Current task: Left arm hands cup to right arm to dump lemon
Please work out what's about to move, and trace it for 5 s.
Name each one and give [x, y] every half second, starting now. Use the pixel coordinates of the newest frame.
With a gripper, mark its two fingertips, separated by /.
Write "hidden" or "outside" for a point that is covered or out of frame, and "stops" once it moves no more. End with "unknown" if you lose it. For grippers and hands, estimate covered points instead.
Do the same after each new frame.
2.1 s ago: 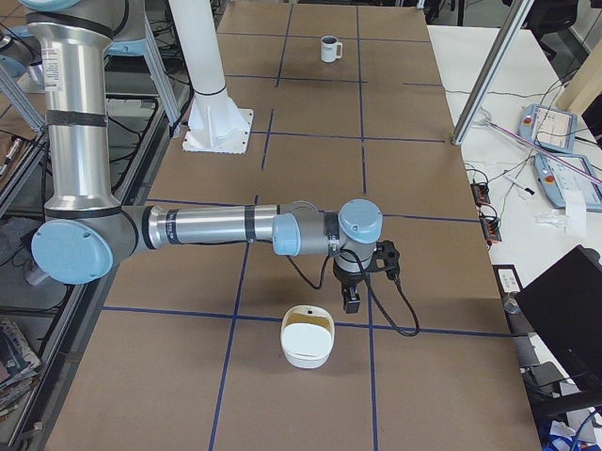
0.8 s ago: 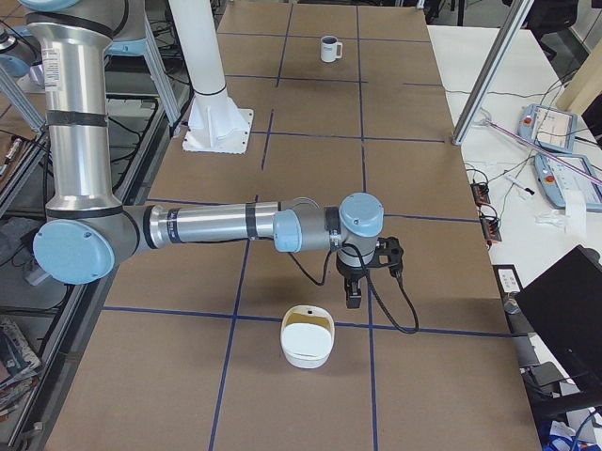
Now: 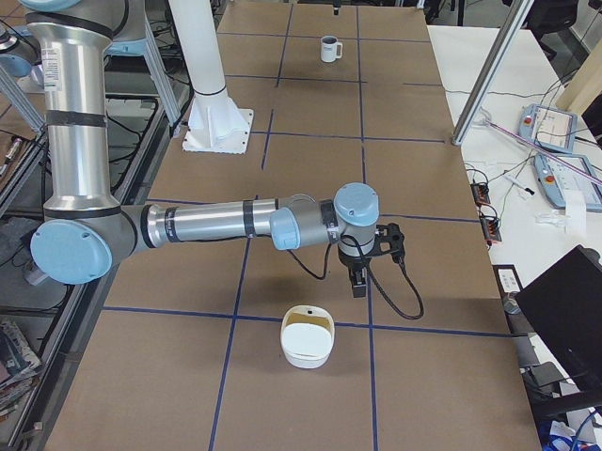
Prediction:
white mug: [330, 49] [330, 49] [330, 49] [330, 49] [331, 47] [339, 52] [347, 58] [355, 63] [354, 69] [353, 75] [351, 80]
robot's left gripper: [338, 12]/[335, 18] [332, 27]/[331, 34] [330, 35]/[329, 43] [330, 40]/[329, 43] [330, 40]/[330, 40] [337, 35]/[337, 35] [347, 40]/[348, 41] [348, 54]/[349, 54] [349, 64]/[350, 64] [345, 68]/[346, 68] [341, 70]/[342, 70]
robot's right gripper: [352, 260]/[357, 292] [351, 261]/[356, 292] [350, 262]/[355, 293] [350, 262]/[355, 293] [351, 261]/[356, 293] [360, 246]/[371, 273] [375, 194]/[395, 215] [371, 147]/[393, 161] [356, 120]/[377, 130] [335, 97]/[354, 106] [327, 91]/[345, 99]

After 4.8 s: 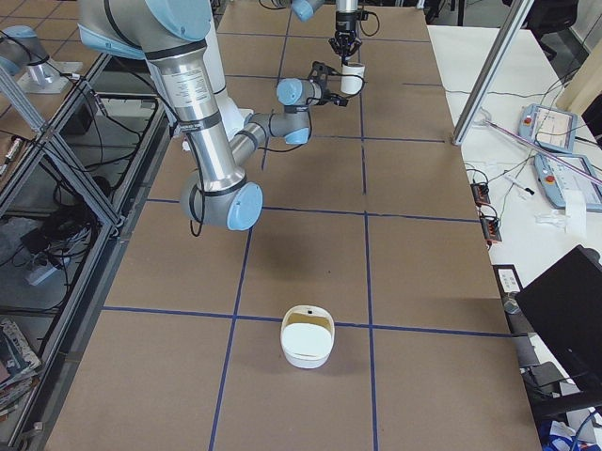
white mug: [353, 79] [346, 83] [340, 87] [336, 90] [334, 91] [332, 92] [340, 101] [354, 121] [355, 143] [343, 176] [328, 217]
robot's left gripper: [344, 69]/[344, 69] [336, 75]/[337, 75] [330, 79]/[330, 79] [328, 80]/[329, 80] [327, 79]/[328, 79] [325, 64]/[342, 66] [325, 58]/[339, 63] [328, 54]/[333, 62] [332, 45]/[332, 54] stops
robot's right gripper: [328, 92]/[346, 100] [326, 89]/[345, 97] [326, 89]/[345, 97] [326, 90]/[345, 98] [324, 90]/[340, 97] [323, 92]/[340, 99] [330, 94]/[346, 101] [347, 115]/[361, 127] [348, 144]/[361, 159] [336, 166]/[346, 187] [325, 210]/[333, 235]

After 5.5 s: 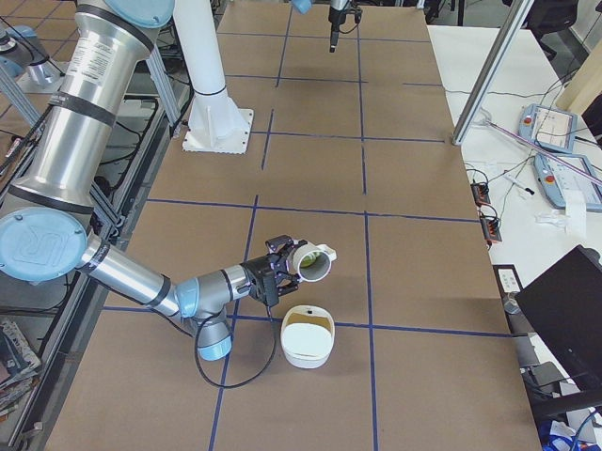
white mug: [312, 261] [315, 266] [318, 270] [319, 274] [319, 276] [319, 276] [320, 277] [328, 267] [336, 256] [345, 244] [357, 230]
lemon slice: [309, 260] hidden hidden hidden hidden hidden [319, 306] hidden hidden hidden hidden
robot's right gripper: [308, 242]/[312, 268] [312, 250]/[311, 272] [319, 257]/[315, 271] [325, 266]/[320, 271] [321, 269]/[318, 270] [321, 269]/[318, 268] [323, 271]/[319, 268] [324, 271]/[320, 268] [328, 266]/[323, 267] [351, 230]/[342, 242] [355, 212]/[348, 236]

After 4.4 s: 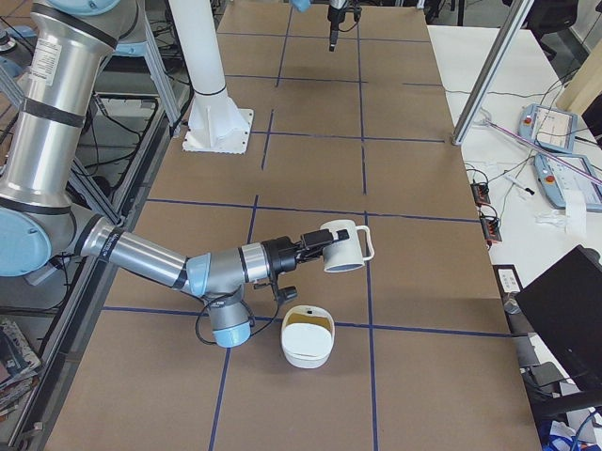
white mug: [343, 246] [355, 233] [367, 217] [377, 199] [387, 180] [383, 151] [366, 120] [353, 103] [349, 100] stops
robot's left gripper: [331, 44]/[331, 54] [331, 45]/[331, 54] [331, 45]/[330, 54] [331, 45]/[331, 54] [333, 47]/[333, 56] [333, 53]/[332, 62] [337, 57]/[338, 65] [337, 57]/[344, 65] [338, 59]/[347, 66] [338, 66]/[348, 74] [337, 70]/[347, 78]
robot's right gripper: [348, 237]/[339, 247] [354, 214]/[347, 236] [372, 196]/[366, 225] [392, 181]/[390, 210] [386, 174]/[394, 197] [371, 150]/[385, 165] [358, 116]/[371, 126] [346, 102]/[357, 111] [343, 99]/[353, 109] [341, 104]/[352, 110] [339, 101]/[350, 107]

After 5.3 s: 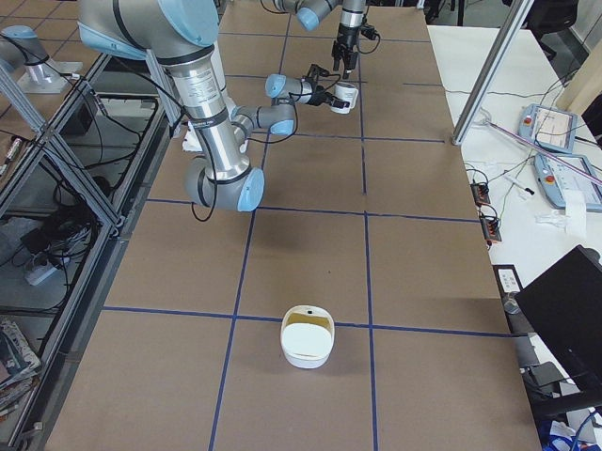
white mug: [344, 98] [344, 97] [343, 97] [342, 97] [342, 97] [342, 97] [344, 96] [353, 89] [363, 83] [369, 75] [357, 63]
robot's left gripper: [336, 73]/[345, 81] [335, 80]/[343, 86] [334, 85]/[339, 89] [335, 86]/[338, 88] [336, 87]/[337, 88] [336, 87]/[337, 88] [337, 88]/[337, 88] [340, 90]/[340, 90] [359, 84]/[359, 84] [367, 65]/[367, 66] [358, 47]/[358, 48]

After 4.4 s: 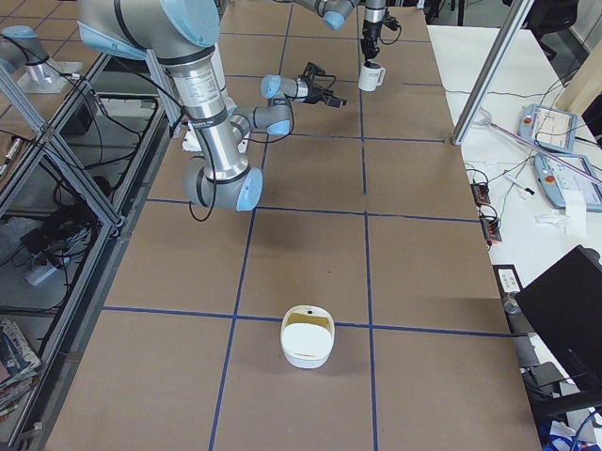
white mug: [371, 77] [359, 65] [348, 52] [338, 46] [333, 47] [330, 49] stops
robot's left gripper: [366, 69]/[366, 69] [361, 49]/[361, 49] [345, 41]/[345, 41] [336, 39]/[336, 39] [332, 40]/[332, 40] [329, 43]/[329, 44] [329, 45]/[329, 45] [329, 42]/[329, 46] [333, 26]/[330, 35] [332, 2]/[328, 12] outside
robot's right gripper: [334, 94]/[345, 103] [339, 96]/[351, 104] [349, 98]/[361, 108] [358, 106]/[370, 119] [364, 114]/[376, 129] [365, 115]/[377, 130] [365, 115]/[377, 130] [365, 115]/[377, 130] [367, 116]/[379, 132] [372, 127]/[384, 143] [374, 157]/[389, 175]

